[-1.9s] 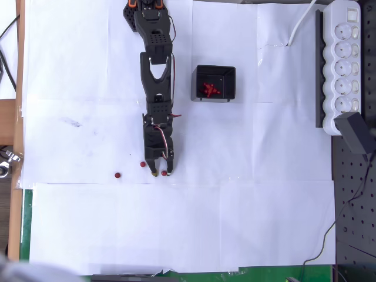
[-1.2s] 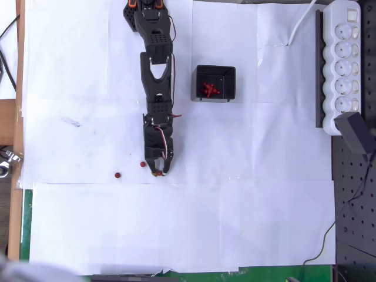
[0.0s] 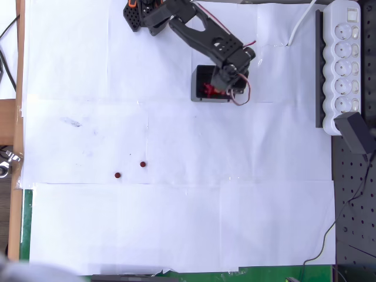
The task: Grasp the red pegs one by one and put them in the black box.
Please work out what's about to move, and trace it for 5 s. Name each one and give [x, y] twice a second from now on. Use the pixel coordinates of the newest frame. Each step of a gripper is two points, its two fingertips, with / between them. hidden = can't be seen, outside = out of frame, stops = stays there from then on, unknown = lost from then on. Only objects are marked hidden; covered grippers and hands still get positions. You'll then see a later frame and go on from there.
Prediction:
red peg: [222, 92] [216, 93] [211, 92] [211, 90] [211, 90] [211, 90] [211, 90] [211, 90] [211, 90] hidden hidden
red peg: [143, 164] [143, 164] [143, 164] [143, 164] [143, 164] [143, 164] [143, 164] [142, 164] [141, 159] [175, 120] [203, 89]
black robot gripper: [218, 91]/[226, 93] [216, 90]/[229, 93] [202, 97]/[221, 100] [157, 128]/[179, 129] [141, 148]/[161, 149] [138, 158]/[158, 159] [138, 164]/[157, 165] [138, 165]/[149, 166] [137, 160]/[146, 161] [171, 120]/[179, 121] [198, 88]/[208, 90]

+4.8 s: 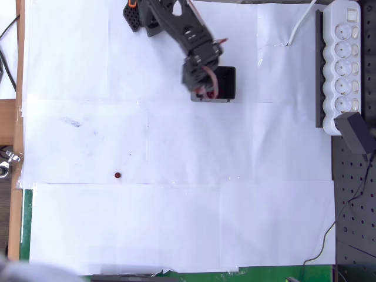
red peg: [200, 91] [206, 87] [207, 90] [209, 85] stops
red peg: [117, 175] [117, 175] [117, 175] [117, 175] [117, 175] [117, 175] [117, 175] [117, 175] [118, 175] [122, 176] [125, 155]
black robot gripper: [197, 90]/[205, 92] [201, 85]/[211, 86] [200, 91]/[223, 95] [131, 130]/[155, 133] [115, 152]/[139, 156] [110, 166]/[135, 169] [111, 171]/[135, 173] [111, 174]/[135, 177] [112, 175]/[131, 178] [117, 176]/[126, 177] [120, 153]/[129, 155]

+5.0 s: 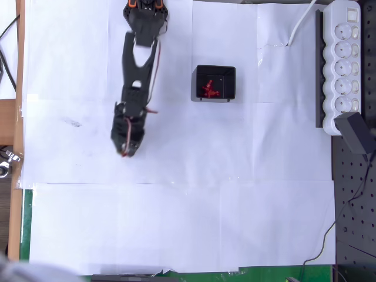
red peg: [125, 155] [179, 104] [210, 81] [213, 85] stops
black robot gripper: [120, 153]/[129, 155] [174, 103]/[184, 105] [205, 79]/[217, 81] [180, 88]/[199, 91] [149, 86]/[166, 91] [143, 75]/[149, 76] [144, 71]/[150, 71] [143, 67]/[149, 67] stops

